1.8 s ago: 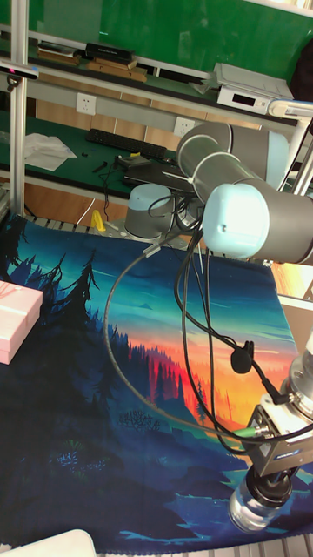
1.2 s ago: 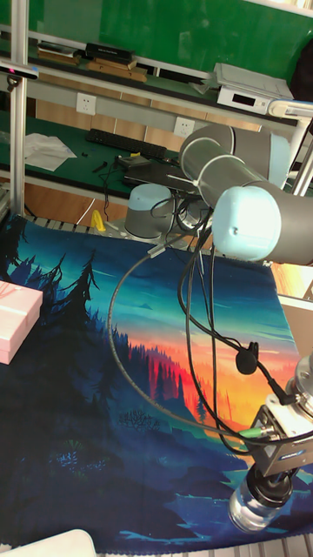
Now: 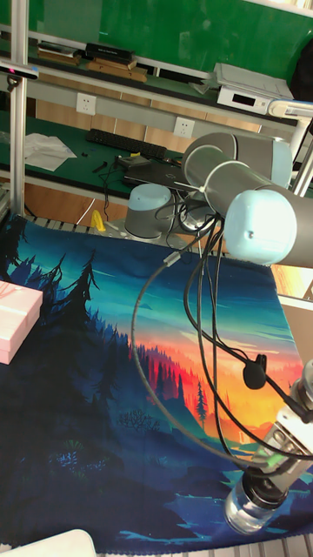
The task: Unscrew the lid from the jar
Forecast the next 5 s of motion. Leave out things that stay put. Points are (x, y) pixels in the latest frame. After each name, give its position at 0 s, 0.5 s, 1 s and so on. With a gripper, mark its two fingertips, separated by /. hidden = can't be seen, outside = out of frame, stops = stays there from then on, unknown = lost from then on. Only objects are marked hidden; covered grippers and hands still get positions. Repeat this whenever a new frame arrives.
robot gripper: (265, 484)/(273, 478) (267, 484)/(272, 477) (270, 485)/(271, 476) (271, 485)/(269, 476) (273, 485)/(268, 475) (274, 488)/(268, 472) (274, 489)/(270, 470) (269, 489)/(275, 471) (268, 487)/(278, 470) (268, 482)/(281, 467) (266, 484)/(281, 470)

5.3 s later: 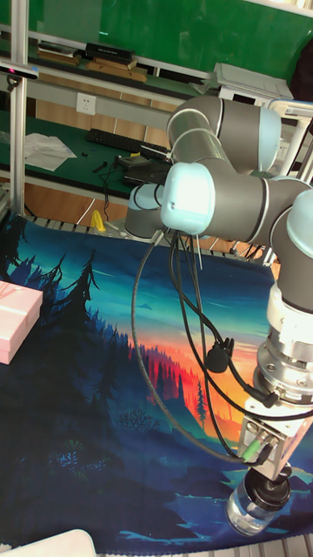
black jar lid: (268, 488) (268, 488) (268, 488) (268, 488) (267, 488) (267, 488) (266, 488) (265, 487) (263, 485) stops
robot gripper: (265, 486)/(281, 471) (264, 486)/(281, 473) (263, 487)/(282, 474) (263, 487)/(281, 475) (266, 485)/(277, 479) (267, 485)/(276, 479) (267, 485)/(275, 478) (266, 485)/(274, 478) (266, 483)/(271, 475) (268, 482)/(270, 472) (270, 481)/(269, 473)

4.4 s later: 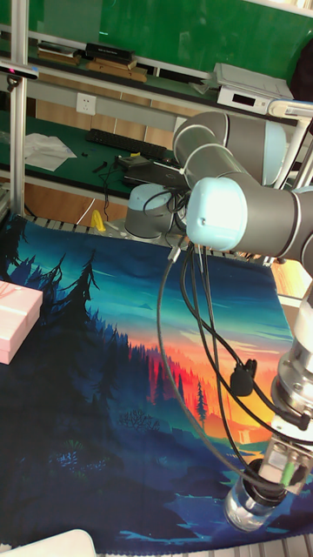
robot gripper: (268, 482)/(270, 472) (270, 481)/(269, 473) (271, 481)/(268, 473) (273, 482)/(267, 472) (273, 484)/(267, 470) (274, 486)/(266, 469) (272, 485)/(270, 468) (266, 484)/(276, 469) (263, 482)/(280, 470) (265, 482)/(280, 473) (267, 481)/(281, 475)

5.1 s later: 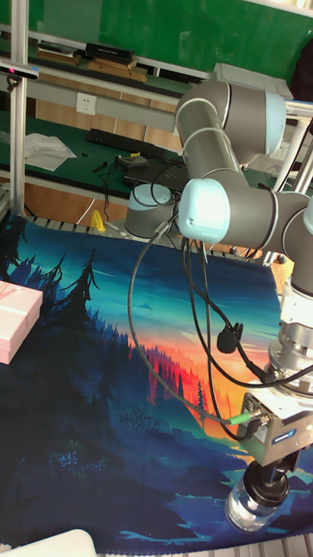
black jar lid: (266, 483) (267, 482) (268, 480) (267, 479) (266, 478) (265, 476) (264, 475) (263, 474) (262, 473) (261, 471) (270, 460)
clear glass jar: (253, 504) (253, 503) (254, 502) (254, 500) (255, 498) (254, 497) (252, 496) (250, 495) stops
robot gripper: (267, 481)/(281, 476) (268, 479)/(280, 475) (268, 477)/(278, 474) (267, 476)/(277, 471) (267, 474)/(275, 469) (266, 473)/(273, 466) (266, 472)/(270, 465) (266, 471)/(268, 463) (266, 471)/(266, 462) (266, 469)/(266, 461) (274, 458)/(276, 449)

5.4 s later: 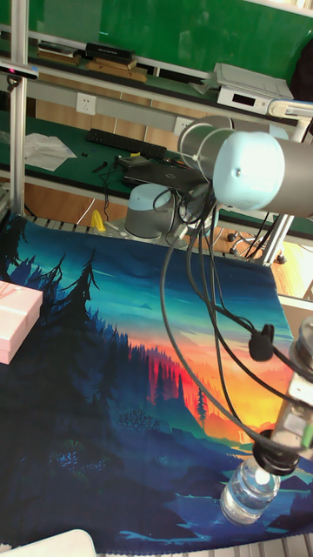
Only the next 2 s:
black jar lid: (276, 453) (274, 459) (273, 464) (273, 463) (272, 461)
robot gripper: (279, 451)/(282, 441) (277, 456)/(282, 448) (274, 461)/(282, 454) (273, 460)/(282, 454) (273, 458)/(282, 451)

